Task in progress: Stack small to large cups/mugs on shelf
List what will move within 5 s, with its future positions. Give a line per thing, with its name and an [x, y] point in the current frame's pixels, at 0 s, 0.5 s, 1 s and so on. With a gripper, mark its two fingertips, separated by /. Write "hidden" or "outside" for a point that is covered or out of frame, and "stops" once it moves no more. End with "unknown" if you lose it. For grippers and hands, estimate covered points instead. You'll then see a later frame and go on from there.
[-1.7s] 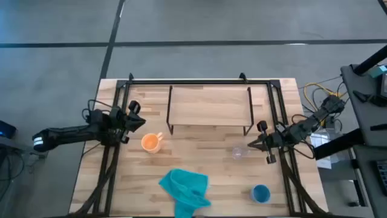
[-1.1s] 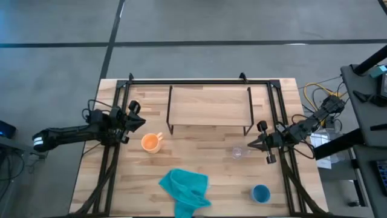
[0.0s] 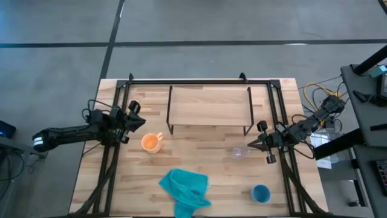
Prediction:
robot's left gripper: [149, 122]/[148, 123] [149, 122]/[148, 123] [149, 122]/[148, 123] [148, 122]/[148, 123] [144, 120]/[144, 121] [144, 120]/[144, 121] [152, 121]/[151, 122] [144, 122]/[144, 122] [144, 130]/[144, 130] [147, 129]/[147, 129] [148, 135]/[148, 135]
robot's right gripper: [247, 145]/[247, 145] [247, 145]/[247, 145] [247, 144]/[247, 144] [247, 144]/[247, 144] [247, 144]/[247, 144] [247, 144]/[247, 144] [251, 138]/[251, 138] [259, 131]/[259, 131] [259, 132]/[259, 132] [274, 117]/[274, 117] [265, 123]/[265, 123]

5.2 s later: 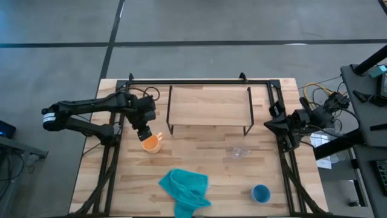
orange mug: [152, 143] [152, 143] [152, 143] [154, 141] [164, 128] [179, 110] [191, 101] [198, 105] [201, 106] [204, 107] [206, 107]
robot's left gripper: [148, 134]/[149, 136] [149, 132]/[150, 135] [149, 134]/[150, 136] [150, 135]/[150, 135] [160, 121]/[160, 121] [168, 106]/[168, 106] [185, 92]/[185, 92] [197, 98]/[197, 98] [202, 96]/[202, 96] [205, 97]/[205, 97] [207, 96]/[207, 98]
robot's right gripper: [264, 124]/[264, 124] [259, 128]/[259, 128] [256, 131]/[256, 131] stops

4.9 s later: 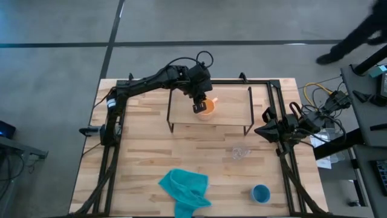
robot's left gripper: [205, 97]/[206, 99] [211, 91]/[211, 93] [206, 90]/[206, 92] [197, 101]/[197, 103] [192, 104]/[192, 106] [185, 106]/[185, 108] [178, 102]/[178, 104] [174, 100]/[174, 102] [173, 105]/[174, 107] [172, 109]/[173, 111] [165, 106]/[165, 108]
robot's right gripper: [254, 131]/[254, 130] [254, 131]/[254, 130] [254, 131]/[254, 130] [255, 130]/[255, 130] [255, 130]/[255, 130] [254, 133]/[254, 133] [251, 136]/[250, 134] [250, 139]/[250, 133] [246, 150]/[246, 144] [240, 164]/[241, 158] [237, 158]/[238, 153]

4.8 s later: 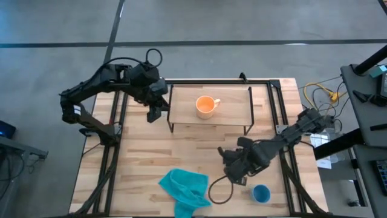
robot's left gripper: [170, 108]/[170, 109] [159, 104]/[159, 106] [160, 104]/[160, 106] [163, 103]/[163, 105] [163, 103]/[163, 105] [162, 103]/[162, 105] [161, 103]/[161, 105] [157, 115]/[157, 117] [163, 131]/[162, 133] [172, 134]/[170, 136] [175, 134]/[174, 136]
robot's right gripper: [234, 164]/[235, 159] [239, 154]/[241, 150] [243, 157]/[245, 153] [242, 157]/[243, 153] [238, 157]/[239, 153] [234, 158]/[235, 155] [226, 154]/[226, 153] [202, 150]/[202, 150] [188, 156]/[188, 156] [185, 153]/[185, 153] [186, 153]/[186, 153]

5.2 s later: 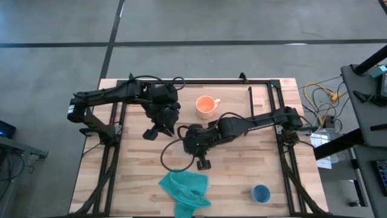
small clear glass cup: [186, 152] hidden hidden hidden hidden [195, 153] stops
robot's left gripper: [174, 135]/[172, 137] [167, 130]/[165, 132] [165, 126]/[164, 128] [166, 126]/[164, 129] [167, 129]/[166, 131] [172, 134]/[171, 136] [183, 140]/[183, 141] [192, 152]/[191, 153] [192, 156]/[191, 158] stops
robot's right gripper: [189, 154]/[189, 154] [195, 157]/[195, 157] [193, 157]/[193, 156] [192, 159]/[192, 155] [189, 156]/[188, 153] [197, 147]/[197, 144] [222, 129]/[222, 126] [229, 136]/[229, 133] stops

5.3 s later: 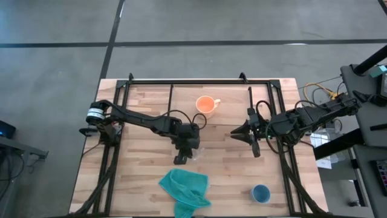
small clear glass cup: [195, 153] [195, 153] [195, 153] [194, 152] [193, 146] [189, 132] [187, 119] [184, 106] stops
robot's left gripper: [193, 156]/[192, 158] [192, 156]/[192, 157] [193, 155]/[192, 157] [193, 155]/[193, 156] [193, 153]/[193, 153] [186, 133]/[186, 133] [185, 117]/[185, 117] [185, 109]/[185, 109] [187, 110]/[187, 111] [188, 106]/[189, 110] [187, 106]/[188, 109]

